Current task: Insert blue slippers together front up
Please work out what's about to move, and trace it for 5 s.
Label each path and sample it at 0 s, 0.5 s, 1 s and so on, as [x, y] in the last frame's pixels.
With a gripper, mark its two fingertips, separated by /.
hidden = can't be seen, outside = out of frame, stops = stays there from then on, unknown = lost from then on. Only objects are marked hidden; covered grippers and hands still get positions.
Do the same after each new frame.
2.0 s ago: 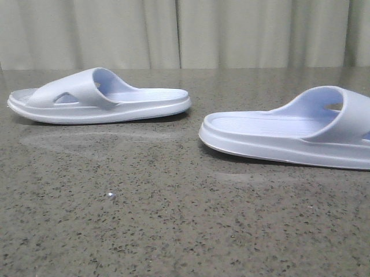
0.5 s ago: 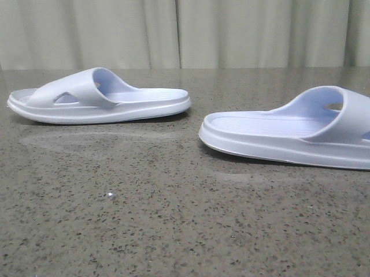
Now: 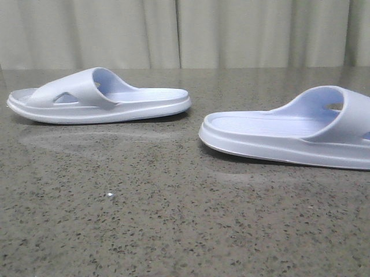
light blue slipper: [99, 100] [99, 100] [99, 100] [99, 100] [99, 100] [99, 100] [99, 100] [99, 100] [99, 100] [103, 99] [90, 92]
light blue slipper: [306, 132] [306, 132] [306, 132] [306, 132] [306, 132] [304, 132] [301, 133] [301, 132] [299, 131] [299, 131] [293, 92]
robot's left gripper: outside outside outside outside outside outside outside outside/[1, 68] [14, 101]/[25, 86] [42, 109]/[46, 102] [32, 90]/[33, 88]

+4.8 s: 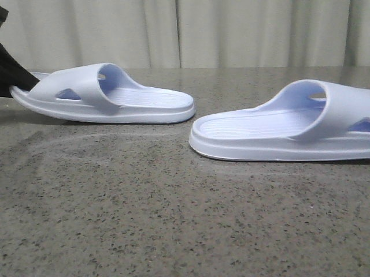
light blue slipper: [102, 97] [71, 84] [110, 55] [113, 59] [117, 63] [114, 62] [113, 56] [118, 75] [120, 93] [120, 97] [120, 101]
light blue slipper: [297, 124] [287, 44] [265, 15] [227, 35] [188, 56] [173, 48] [182, 41] [189, 63] [188, 80] [185, 78] [183, 76]
robot's left gripper: [42, 98]/[44, 96] outside [43, 48]/[44, 46] [62, 33]/[62, 30] [63, 34]/[63, 32] [61, 38]/[61, 35] [53, 33]/[53, 30] [58, 46]/[59, 44] [55, 88]/[63, 80] outside outside
robot's right gripper: outside outside outside [308, 29]/[311, 33] [266, 61]/[268, 64] [238, 45]/[240, 48] [253, 28]/[257, 40] [322, 9]/[327, 22] [324, 7]/[329, 20] [324, 9]/[329, 21] outside

